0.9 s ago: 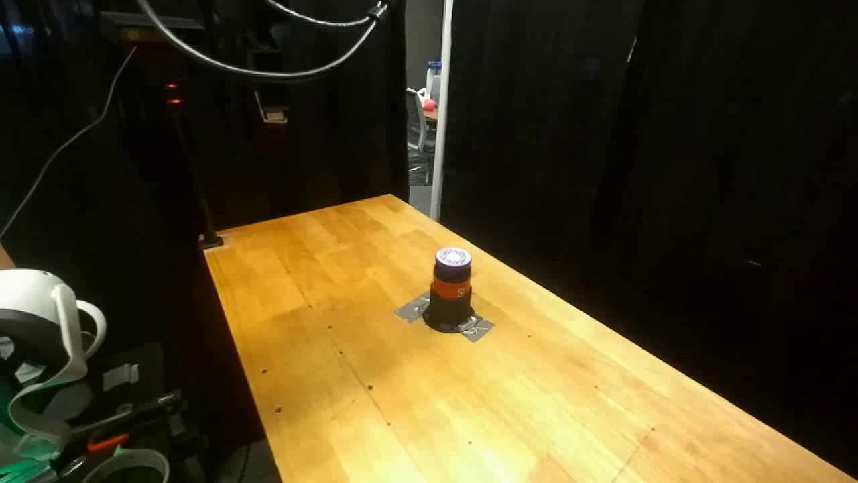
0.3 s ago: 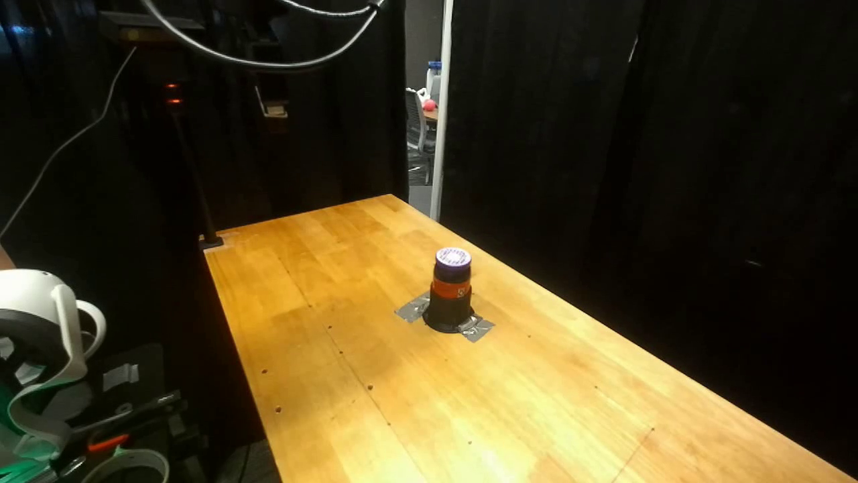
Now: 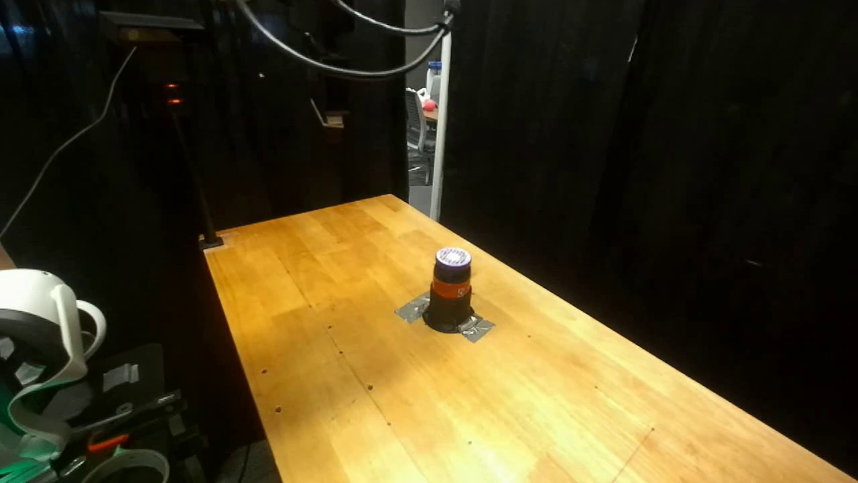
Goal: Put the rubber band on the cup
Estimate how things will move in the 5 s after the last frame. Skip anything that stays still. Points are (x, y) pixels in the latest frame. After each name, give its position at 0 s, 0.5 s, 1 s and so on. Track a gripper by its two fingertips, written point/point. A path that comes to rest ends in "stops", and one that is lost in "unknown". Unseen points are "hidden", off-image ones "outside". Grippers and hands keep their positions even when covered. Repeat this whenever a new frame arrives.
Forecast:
rubber band: (326, 114) (390, 169) (445, 220) (450, 230) (455, 240) (459, 249) (459, 255) stops
gripper: (335, 139)/(323, 112) (400, 193)/(382, 168) (458, 236)/(433, 211) (484, 263)/(459, 238) (480, 276)/(455, 250) (468, 271)/(443, 245) (470, 279)/(445, 252) (474, 277)/(450, 251) (475, 277)/(451, 251) (472, 274)/(448, 247) (467, 280)/(444, 253)

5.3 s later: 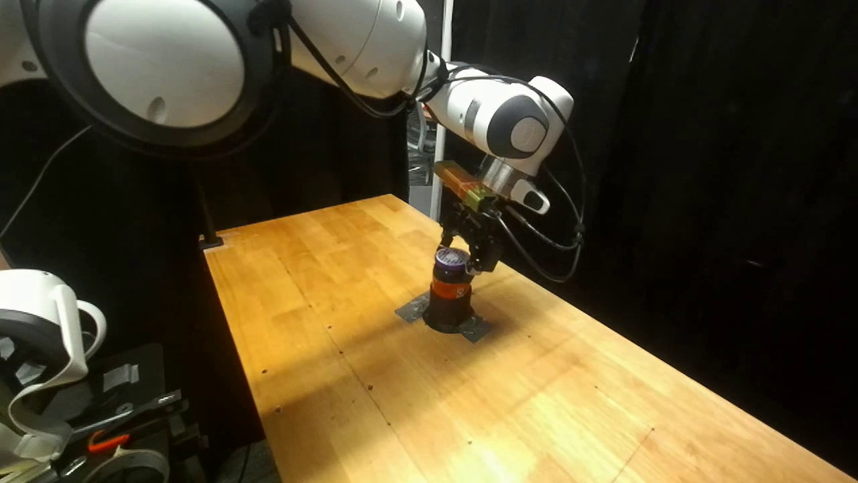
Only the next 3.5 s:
rubber band: (454, 260) (446, 262) (433, 274) (437, 272) (443, 269) (449, 267) stops
gripper: (464, 283)/(442, 255) (451, 282)/(430, 253) (434, 288)/(418, 264) (414, 288)/(410, 281) (410, 278)/(410, 278) (424, 262)/(424, 261) (422, 252)/(421, 252) (420, 243)/(419, 242)

